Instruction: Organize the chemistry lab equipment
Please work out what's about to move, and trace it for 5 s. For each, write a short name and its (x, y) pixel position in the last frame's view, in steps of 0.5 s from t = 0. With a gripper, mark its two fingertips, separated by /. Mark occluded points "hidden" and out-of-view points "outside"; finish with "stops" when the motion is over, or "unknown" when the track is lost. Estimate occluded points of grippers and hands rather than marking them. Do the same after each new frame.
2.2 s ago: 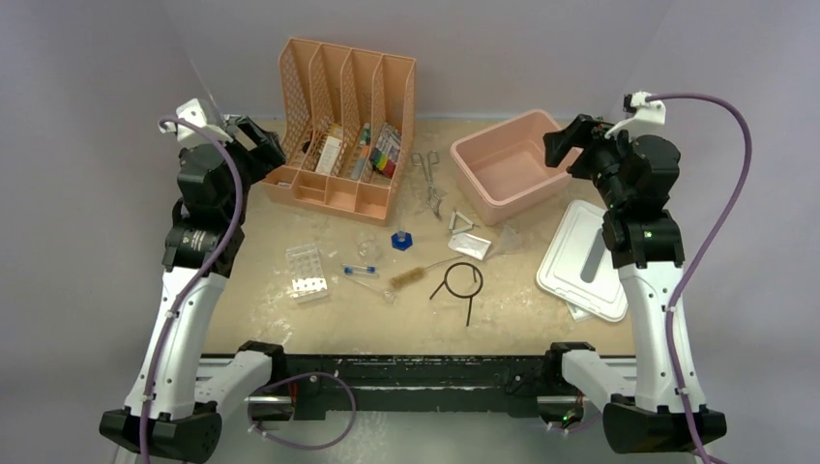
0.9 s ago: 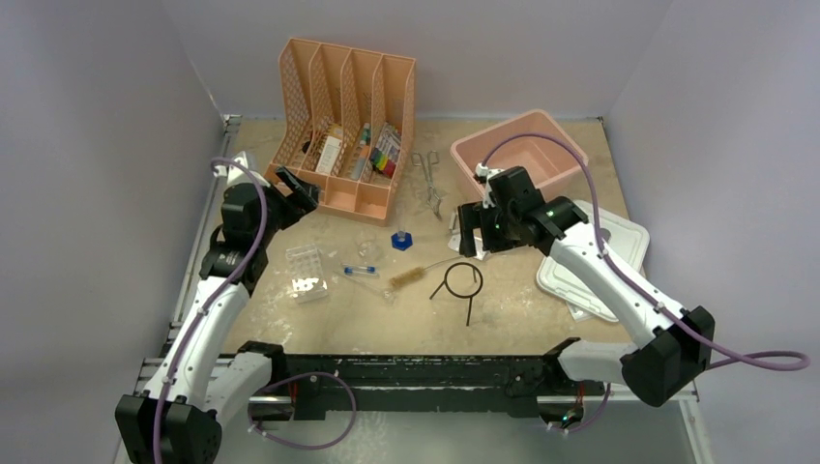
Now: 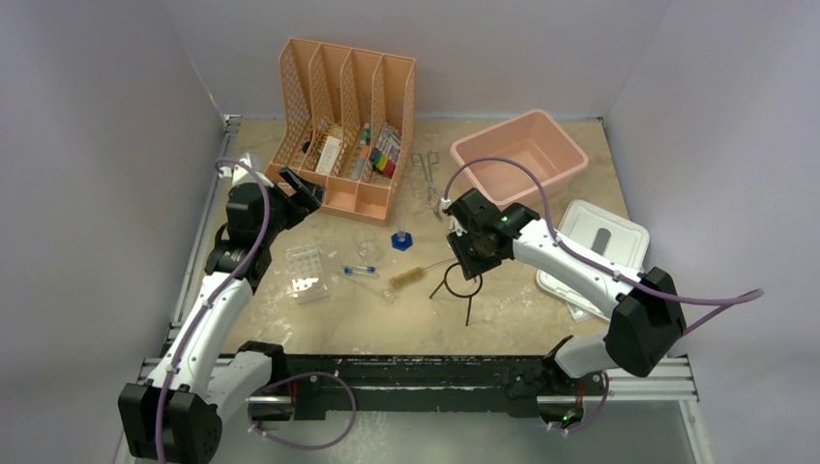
black wire tripod stand: (460, 286) (454, 266) (452, 234) (507, 139) (521, 140) (515, 153) (494, 161) (484, 163) (483, 163) hidden hidden
robot's left gripper: (298, 204)/(322, 187) (301, 202)/(325, 185) (299, 201)/(322, 183) (292, 193)/(316, 175) (292, 194)/(316, 176) (290, 193)/(315, 175) (290, 193)/(316, 175) (290, 192)/(316, 175) (291, 193)/(316, 175) (290, 185)/(317, 168) (294, 183)/(321, 167)
robot's right gripper: (466, 276)/(476, 271) (470, 270)/(471, 269) (470, 221)/(471, 220) (530, 122)/(532, 122) (554, 133)/(556, 133) (536, 158)/(537, 158) (509, 163)/(510, 163) (493, 163)/(502, 161) (493, 137)/(513, 136) (469, 146)/(491, 142) (414, 209)/(432, 203)

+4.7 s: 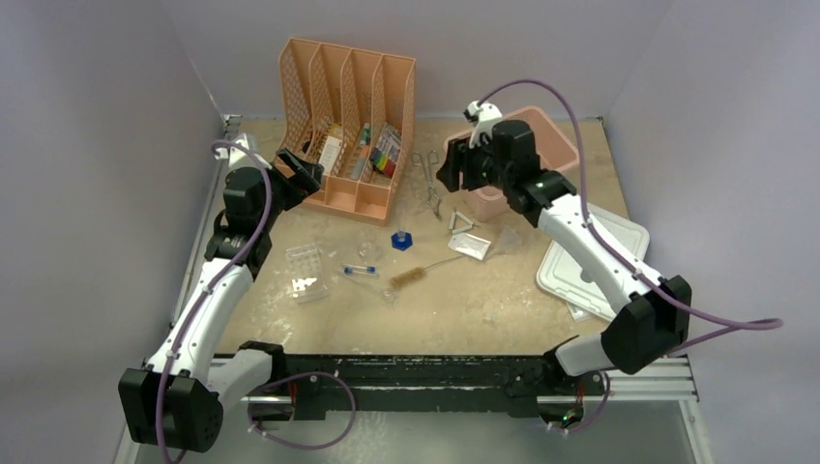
graduated cylinder with blue base: (401, 233) (401, 233) (401, 233) (402, 230) (409, 224) (407, 231) (409, 231) (408, 230) (407, 227) (409, 222) (417, 216)
robot's left gripper: (293, 182)/(320, 166) (293, 185)/(320, 169) (293, 184)/(319, 169) (304, 186)/(330, 173) (363, 193)/(383, 193) (398, 209)/(409, 214) (386, 205)/(403, 215) (404, 222)/(413, 228) (409, 224)/(413, 227) (411, 217)/(415, 220) (407, 206)/(418, 212)
robot's right gripper: (439, 173)/(459, 167) (400, 222)/(418, 214) (389, 222)/(402, 214) (398, 211)/(404, 208) (415, 193)/(419, 190) (410, 203)/(413, 201) (413, 201)/(417, 200) (410, 201)/(413, 199) (404, 196)/(412, 193) (407, 197)/(414, 197) (409, 200)/(412, 200)

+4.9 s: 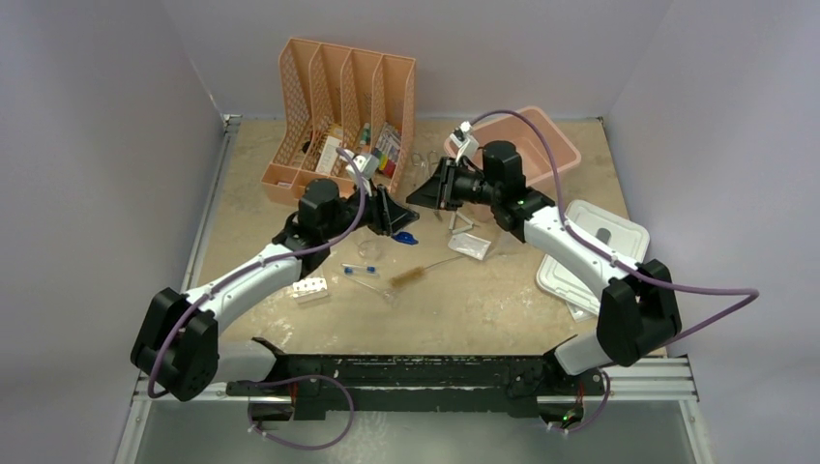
graduated cylinder with blue base: (410, 222) (460, 178) (512, 161) (518, 167) (513, 176) (517, 172) (512, 172) stops
robot's left gripper: (409, 209)/(418, 214) (384, 181)/(406, 187) (365, 181)/(391, 185) (345, 194)/(373, 198) (352, 191)/(380, 195) (346, 184)/(374, 187) (339, 181)/(366, 184) (338, 182)/(366, 184) (346, 179)/(373, 181) (340, 171)/(367, 170) (317, 178)/(343, 168)
robot's right gripper: (408, 199)/(411, 199) (469, 156)/(473, 158) (538, 137)/(542, 141) (525, 152)/(529, 156) (523, 165)/(527, 170) (530, 161)/(533, 168) (528, 153)/(531, 161) (527, 152)/(532, 160) (519, 135)/(530, 142) (513, 153)/(539, 162) (430, 209)/(444, 205)

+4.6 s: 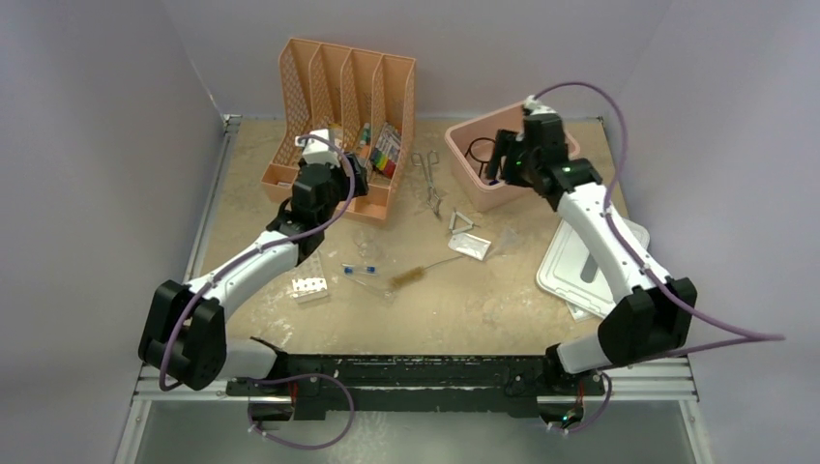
metal crucible tongs: (428, 182) (428, 182) (428, 182) (428, 183) (430, 186) (427, 188) (424, 170) (423, 163) (424, 165) (426, 162) (429, 159)
robot's left gripper: (337, 172)/(364, 169) (304, 177)/(330, 165) (297, 183)/(331, 167) (303, 182)/(337, 167) (322, 176)/(351, 160) (376, 186)/(399, 169) (414, 193)/(425, 184) (427, 183)/(428, 182) (422, 189)/(423, 188) (424, 183)/(426, 183) (425, 182)/(426, 182)
robot's right gripper: (486, 169)/(512, 174) (427, 213)/(443, 209) (426, 216)/(440, 212) (433, 213)/(434, 213) (440, 220)/(440, 220) (436, 226)/(436, 226) (432, 212)/(432, 212) (428, 206)/(428, 206) (424, 172)/(449, 170) (423, 150)/(448, 159) (428, 149)/(431, 150)

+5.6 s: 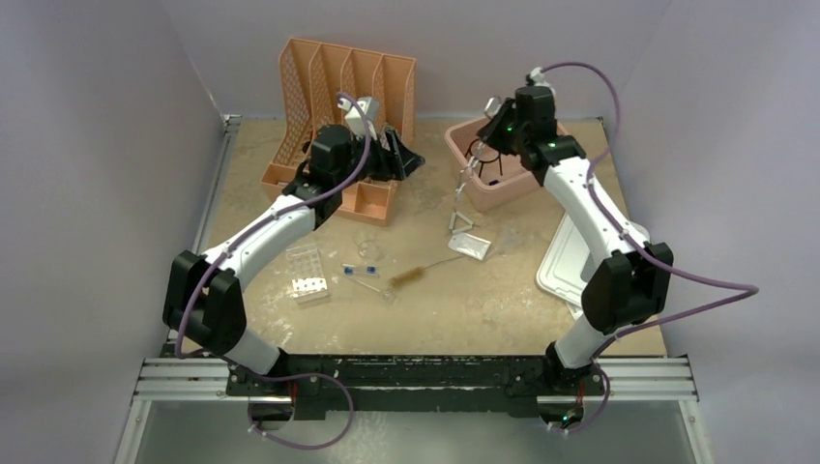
metal crucible tongs: (474, 154) (504, 156) (515, 155) (513, 165) (514, 170) stops
robot's left gripper: (403, 158)/(423, 159) (380, 162)/(402, 162) (359, 169)/(382, 168) (349, 173)/(374, 172) (346, 175)/(372, 173) (345, 177)/(371, 176) (345, 177)/(371, 176) (346, 169)/(372, 169) stops
robot's right gripper: (483, 133)/(487, 135) (543, 121)/(547, 124) (530, 138)/(533, 141) (525, 157)/(528, 160) (523, 167)/(525, 170) (520, 162)/(528, 176) (530, 126)/(545, 144) (521, 173)/(547, 190) (494, 224)/(512, 238) (498, 240)/(509, 252) (500, 241)/(506, 248)

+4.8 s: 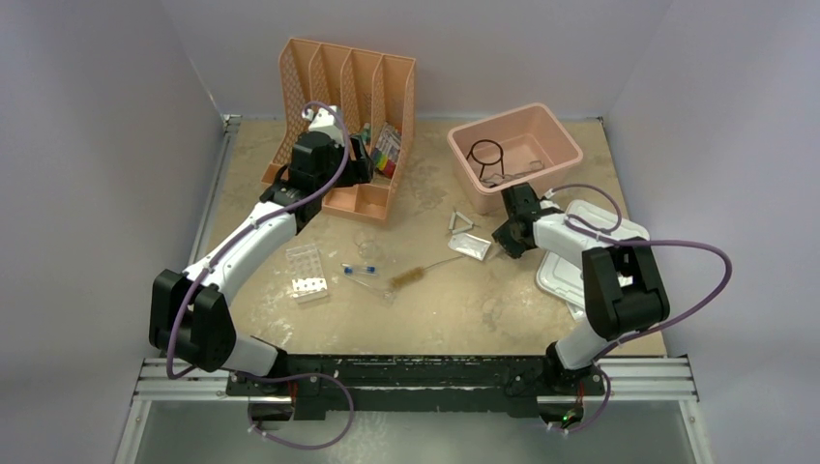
clear plastic funnel: (504, 244) (504, 244) (505, 244) (517, 220) hidden hidden hidden hidden hidden (511, 172) (511, 172)
robot's left gripper: (348, 165)/(374, 163) (348, 165)/(374, 162) (348, 165)/(374, 163) (348, 165)/(374, 163) (349, 166)/(375, 164) (349, 163)/(375, 161) (348, 165)/(374, 162) (344, 166)/(370, 163) (332, 164)/(358, 159) (280, 167)/(308, 153) (245, 181)/(271, 161)
robot's right gripper: (499, 242)/(506, 249) (500, 240)/(508, 248) (502, 243)/(504, 244) (522, 213)/(523, 214) (520, 157)/(521, 158) (509, 162)/(510, 163) (508, 170)/(508, 171) (508, 158)/(516, 170) (490, 125)/(505, 136) (399, 166)/(433, 159) (357, 228)/(382, 206)

